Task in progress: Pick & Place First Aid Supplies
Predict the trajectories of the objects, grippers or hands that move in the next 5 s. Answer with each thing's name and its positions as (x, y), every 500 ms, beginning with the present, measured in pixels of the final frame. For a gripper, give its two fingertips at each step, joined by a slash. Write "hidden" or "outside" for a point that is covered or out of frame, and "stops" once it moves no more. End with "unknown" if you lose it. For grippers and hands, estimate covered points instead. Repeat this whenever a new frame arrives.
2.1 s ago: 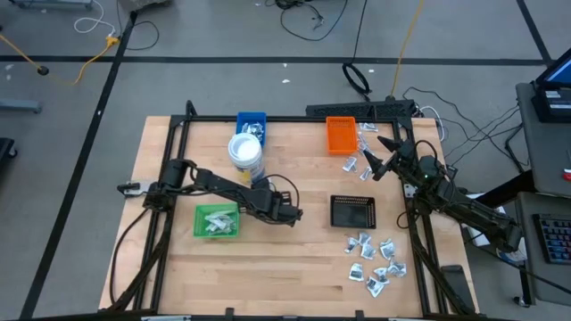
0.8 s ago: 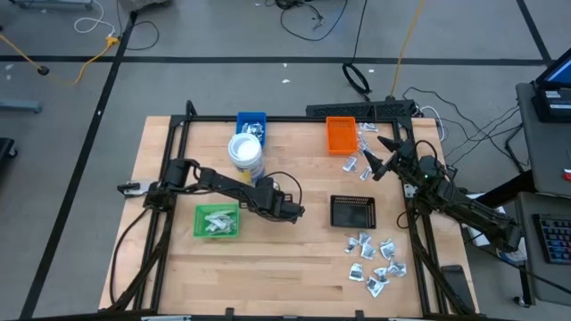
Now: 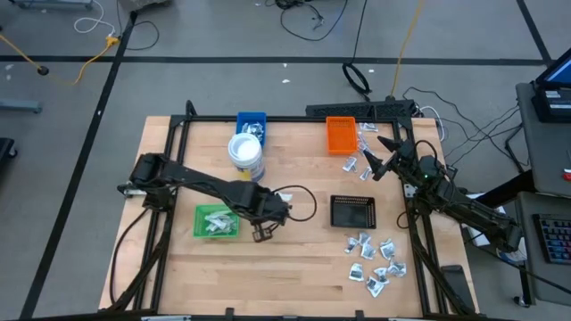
robot's left gripper: (262, 215)/(262, 216) (243, 219)/(243, 219) (210, 215)/(210, 215) (210, 217)/(210, 217) (211, 215)/(212, 223) (227, 203)/(230, 220) (263, 209)/(260, 228) (287, 206)/(281, 223) (291, 186)/(285, 201) (288, 186)/(281, 201) (283, 194)/(277, 206)

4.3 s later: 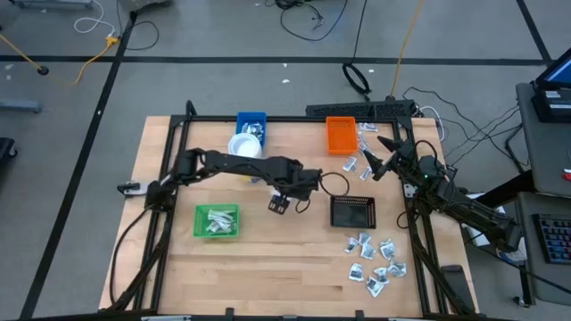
white wrapped bandage packet: (281, 194) hidden hidden hidden hidden hidden hidden hidden (222, 227) stops
robot's left gripper: (292, 183)/(285, 199) (283, 190)/(277, 204) (281, 197)/(277, 204) (281, 198)/(281, 199) (293, 197)/(293, 197) (262, 205)/(262, 205) (228, 210)/(228, 210) (223, 224)/(223, 225) (232, 197)/(233, 217) (216, 172)/(222, 185) (207, 160)/(216, 166)

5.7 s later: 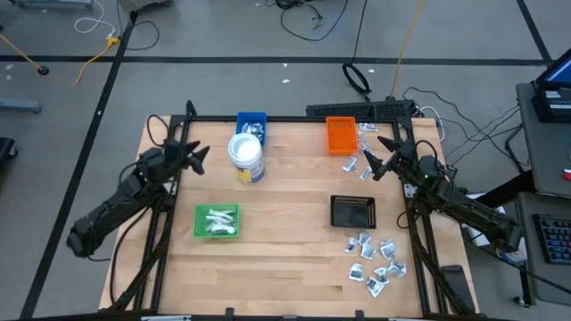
robot's left gripper: (201, 142)/(210, 147) (196, 129)/(207, 136) stops
robot's right gripper: (366, 151)/(379, 139) (366, 151)/(379, 139) (366, 151)/(379, 139) (366, 151)/(379, 139) (367, 149)/(380, 138) (367, 148)/(381, 137) (370, 153)/(387, 150) (352, 168)/(371, 170) (346, 209)/(367, 211) (361, 252)/(381, 244) (375, 284)/(392, 267)

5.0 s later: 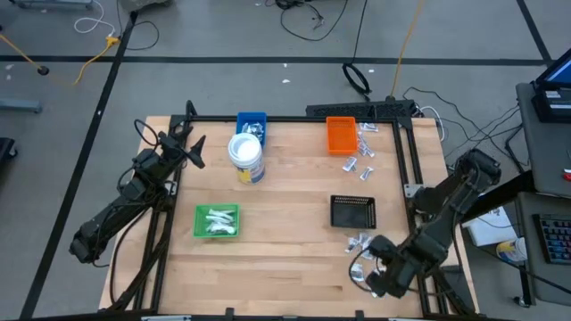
robot's right gripper: (375, 284)/(392, 267) (376, 296)/(387, 275) (375, 289)/(388, 279) (371, 284)/(384, 278) (373, 280)/(384, 275) (379, 276)/(380, 276) (377, 269)/(377, 269) (358, 242)/(358, 242) (350, 214)/(350, 214) stops

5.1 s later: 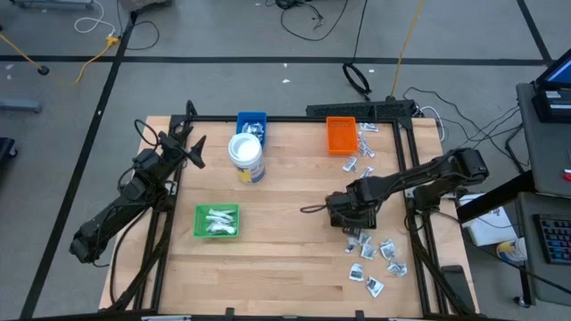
robot's right gripper: (350, 215)/(352, 205) (344, 219)/(354, 211) (358, 246)/(368, 239) (377, 273)/(387, 264) (371, 292)/(379, 282) (368, 294)/(373, 287) (376, 285)/(377, 284) (379, 267)/(379, 266) (358, 235)/(358, 234) (349, 210)/(349, 209) (344, 210)/(344, 209)

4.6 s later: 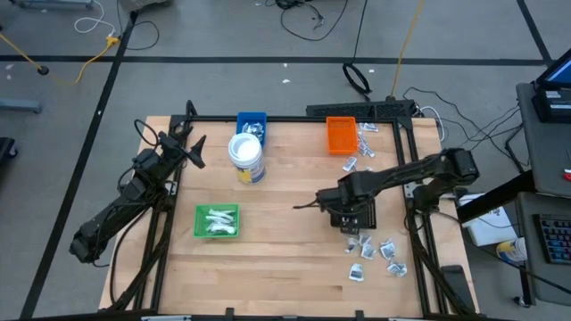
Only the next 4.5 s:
robot's right gripper: (347, 210)/(347, 210) (345, 210)/(345, 209) (344, 214)/(346, 205) (343, 220)/(350, 212) (347, 232)/(358, 231) (350, 259)/(360, 259) (352, 271)/(362, 270) (351, 271)/(360, 270) (354, 270)/(355, 269) (361, 257)/(361, 256)

